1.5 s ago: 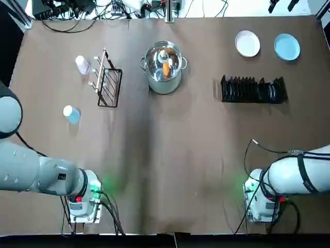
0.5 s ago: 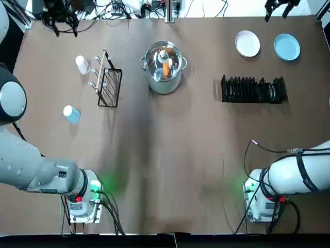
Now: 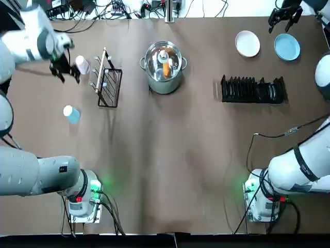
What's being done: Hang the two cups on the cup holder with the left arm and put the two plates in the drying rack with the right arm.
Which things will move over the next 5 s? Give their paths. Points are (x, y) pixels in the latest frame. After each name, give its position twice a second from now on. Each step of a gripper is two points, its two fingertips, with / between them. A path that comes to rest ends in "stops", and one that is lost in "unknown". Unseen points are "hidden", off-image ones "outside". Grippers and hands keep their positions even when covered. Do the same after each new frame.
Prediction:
light blue cup: (72, 114) (72, 114) (72, 114) (71, 114) (67, 99) (68, 70) (81, 67) (86, 66) (91, 66) (93, 69) (95, 73)
light blue plate: (287, 47) (287, 47) (287, 47) (287, 47) (286, 48) (282, 52) (277, 52) (282, 57) (285, 62) (281, 67) (277, 73)
left gripper: (63, 82)/(79, 84) (64, 97)/(78, 98) (65, 112)/(76, 111) (65, 114)/(75, 113) (60, 96)/(72, 98) (61, 66)/(75, 66) (74, 64)/(86, 63) (79, 65)/(92, 62) (83, 65)/(96, 61) (77, 61)/(90, 59) (70, 58)/(84, 57)
right gripper: (270, 33)/(286, 32) (280, 43)/(292, 45) (290, 53)/(298, 58) (292, 56)/(296, 59) (290, 58)/(292, 59) (292, 57)/(294, 58) (289, 52)/(291, 53) (293, 50)/(295, 51) (295, 49)/(297, 50) (289, 53)/(291, 54) (283, 57)/(285, 58)

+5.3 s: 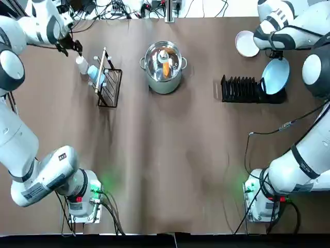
white cup: (82, 65) (82, 64) (82, 63) (82, 62) (82, 61) (85, 54) (88, 46) (92, 52) (96, 57) (97, 59) (98, 60)
light blue plate: (275, 75) (273, 78) (273, 81) (274, 83) (275, 86) stops
left gripper: (67, 56)/(81, 55) (71, 58)/(84, 57) (73, 58)/(84, 57) (74, 58)/(85, 57) (75, 57)/(86, 56) (78, 53)/(89, 50) (82, 47)/(93, 42) (86, 52)/(97, 47) (90, 58)/(101, 52) (92, 60)/(103, 54) (92, 61)/(103, 55)
right gripper: (279, 59)/(282, 60) (276, 61)/(279, 62) (275, 60)/(279, 58) (273, 59)/(279, 53) (271, 57)/(279, 49) (267, 51)/(276, 44) (261, 43)/(273, 39) (259, 45)/(271, 43) (258, 46)/(269, 47) (254, 51)/(263, 55) (254, 53)/(260, 56)

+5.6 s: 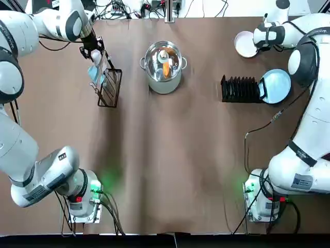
white plate: (246, 44) (246, 43) (251, 48) (260, 60) (265, 64) (269, 67) (272, 71) (268, 76) (264, 81) (265, 85) (265, 85)
left gripper: (93, 61)/(104, 55) (88, 55)/(102, 48) (78, 40)/(94, 37) (71, 31)/(89, 32) (68, 26)/(86, 27) (65, 22)/(83, 22) (63, 18)/(81, 18) stops
right gripper: (256, 51)/(258, 52) (259, 43)/(261, 44) (265, 44)/(267, 44) (273, 52)/(275, 52) (273, 54)/(276, 54) (274, 56)/(276, 55) (273, 58)/(276, 58) (269, 62)/(271, 62) (264, 67)/(268, 67) (260, 67)/(269, 66) (260, 58)/(268, 54)

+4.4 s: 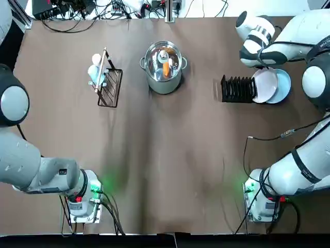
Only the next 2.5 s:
right gripper: (260, 69)/(269, 69) (260, 60)/(269, 56) (255, 48)/(264, 45) (251, 37)/(262, 34) (249, 29)/(264, 26) (248, 23)/(267, 20)

